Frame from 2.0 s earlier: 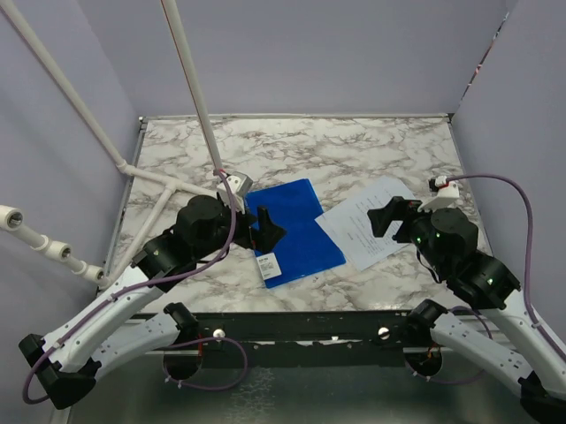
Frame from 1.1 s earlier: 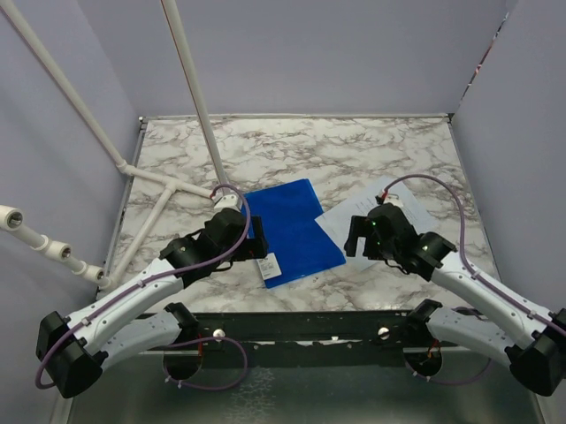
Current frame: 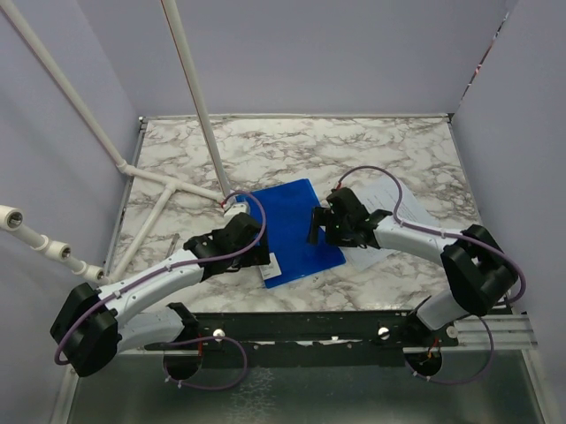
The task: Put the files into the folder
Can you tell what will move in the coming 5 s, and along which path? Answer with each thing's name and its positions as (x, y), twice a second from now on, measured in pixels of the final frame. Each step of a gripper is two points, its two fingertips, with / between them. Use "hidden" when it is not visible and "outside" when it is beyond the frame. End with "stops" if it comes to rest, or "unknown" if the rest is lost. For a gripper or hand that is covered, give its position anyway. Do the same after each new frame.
blue folder: (289, 231) (289, 231) (289, 231) (289, 231) (289, 231) (289, 231) (290, 232) (295, 233) (302, 238) stops
white printed paper sheet: (377, 222) (377, 222) (384, 220) (401, 211) (405, 209) stops
robot's left gripper: (237, 258)/(268, 255) (239, 264)/(269, 261) (243, 257)/(272, 255) (242, 257)/(272, 255) (238, 259)/(268, 256) (239, 248)/(267, 242) (246, 240)/(273, 234) (256, 237)/(281, 231) (262, 239)/(287, 235) (245, 255)/(271, 247) (257, 259)/(270, 254)
robot's right gripper: (308, 241)/(335, 243) (306, 240)/(333, 242) (318, 235)/(345, 239) (340, 226)/(367, 232) (341, 221)/(367, 228) (327, 225)/(350, 231) (317, 229)/(338, 233) (320, 240)/(339, 245) (328, 249)/(348, 254) (333, 247)/(354, 251) (333, 248)/(353, 252)

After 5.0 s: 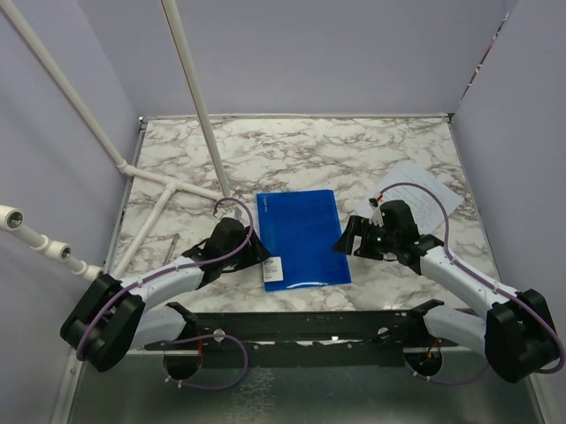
robot's left gripper: (257, 259)/(270, 254) (259, 261)/(265, 258) (263, 260)/(263, 260) (261, 260)/(261, 260) (261, 262)/(261, 262) (258, 263)/(258, 263) (257, 264)/(257, 264) (257, 263)/(257, 263) (253, 261)/(260, 254) (252, 260)/(255, 257) (253, 259)/(253, 259)
robot's right gripper: (333, 248)/(353, 252) (331, 248)/(351, 252) (329, 250)/(348, 254) (328, 252)/(345, 257) (326, 252)/(343, 256) stops

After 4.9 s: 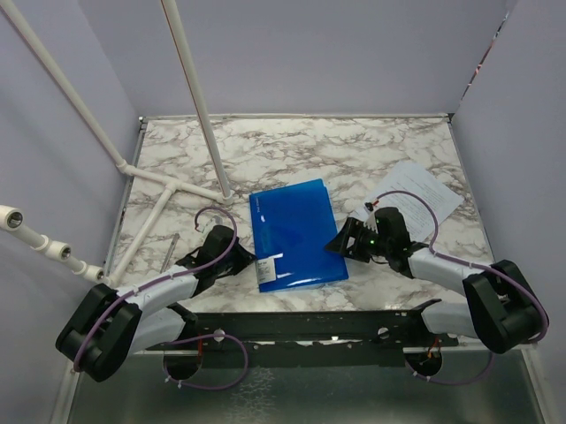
blue folder: (296, 236) (296, 237) (297, 235) (298, 232) (305, 231) (296, 236) (278, 241) (277, 245) (287, 246) (292, 249) (300, 241)
robot's left gripper: (253, 259)/(253, 259) (253, 259)/(253, 259) (252, 259)/(252, 259) (241, 261)/(251, 255) (246, 218)/(273, 211) (259, 199)/(287, 196) (251, 208)/(281, 206) (246, 215)/(270, 214) (255, 219)/(255, 219) (255, 218)/(255, 218) (265, 204)/(265, 204)
robot's right gripper: (326, 247)/(342, 253) (328, 255)/(335, 258) (326, 258)/(326, 258) (327, 248)/(327, 248) (326, 240)/(326, 240) (307, 242)/(307, 242) (288, 244)/(288, 244) (276, 249)/(276, 249) (264, 259)/(264, 259) (267, 269)/(290, 255) (299, 267)/(330, 252)

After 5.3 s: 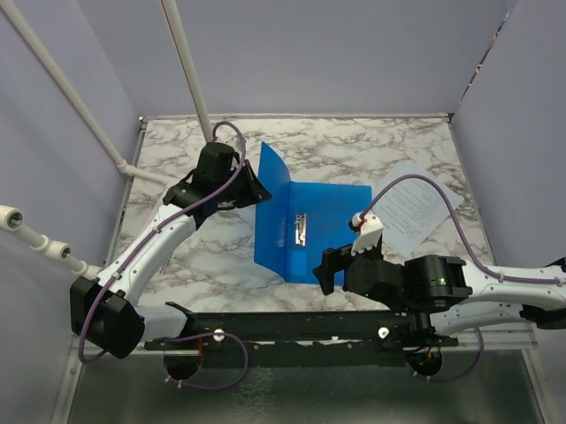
blue folder: (306, 225) (315, 229) (314, 234) (311, 241) (309, 246) stops
robot's left gripper: (271, 195)/(271, 195) (270, 203)/(270, 203) (255, 223)/(255, 223) (249, 232)/(249, 232) (228, 252)/(250, 239) (218, 242)/(244, 230) (236, 260)/(263, 251) (240, 260)/(266, 252) (242, 257)/(267, 249) stops
robot's right gripper: (315, 268)/(347, 257) (313, 257)/(345, 250) (293, 265)/(323, 259) (298, 274)/(327, 268) (298, 274)/(327, 269) (298, 269)/(327, 264) (300, 268)/(329, 262) (301, 261)/(331, 257) (301, 246)/(330, 243) (297, 225)/(325, 223) (296, 219)/(323, 216)

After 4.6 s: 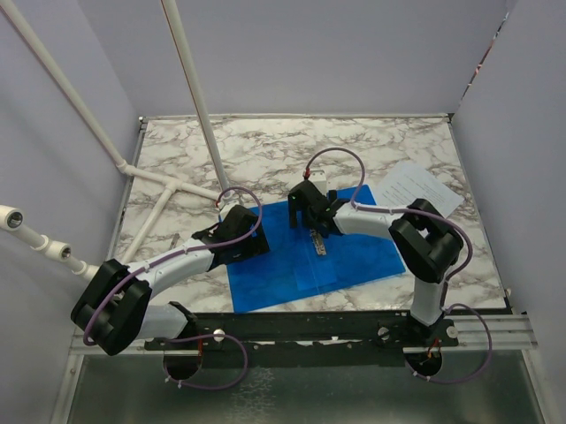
blue folder: (310, 247) (310, 247) (310, 248) (309, 264) (309, 264) (309, 264) (309, 261) (308, 249) stops
robot's left gripper: (243, 256)/(268, 248) (243, 255)/(268, 247) (244, 254)/(268, 245) (244, 255)/(268, 245) (243, 256)/(267, 247) (242, 257)/(266, 248) (241, 259)/(265, 249) (238, 257)/(264, 248) (233, 254)/(262, 247) (235, 244)/(265, 237) (247, 250)/(275, 245)
robot's right gripper: (297, 221)/(325, 218) (296, 221)/(324, 218) (297, 242)/(325, 238) (301, 263)/(331, 260) (305, 263)/(333, 262) (311, 263)/(325, 262) (316, 257)/(322, 257) (314, 241)/(319, 240) (313, 240)/(319, 237) (307, 237)/(323, 231) (314, 243)/(324, 240)

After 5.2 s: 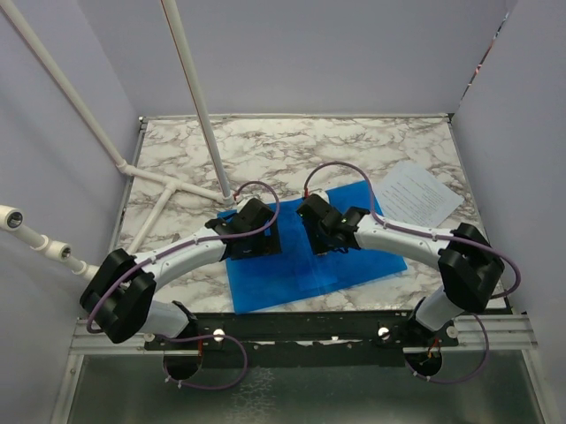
robot's left gripper: (249, 253)/(278, 249) (248, 257)/(276, 253) (249, 254)/(276, 250) (240, 260)/(267, 255) (235, 262)/(262, 258) (234, 261)/(261, 258) (236, 260)/(261, 257) (239, 260)/(264, 256) (246, 256)/(266, 254) (250, 258)/(274, 256) (250, 259)/(274, 257)
robot's right gripper: (314, 247)/(321, 245) (315, 254)/(319, 253) (317, 251)/(320, 250) (318, 252)/(319, 252) (318, 252)/(319, 252) (319, 252)/(319, 252) (319, 252)/(320, 252) (322, 248)/(322, 248) stops

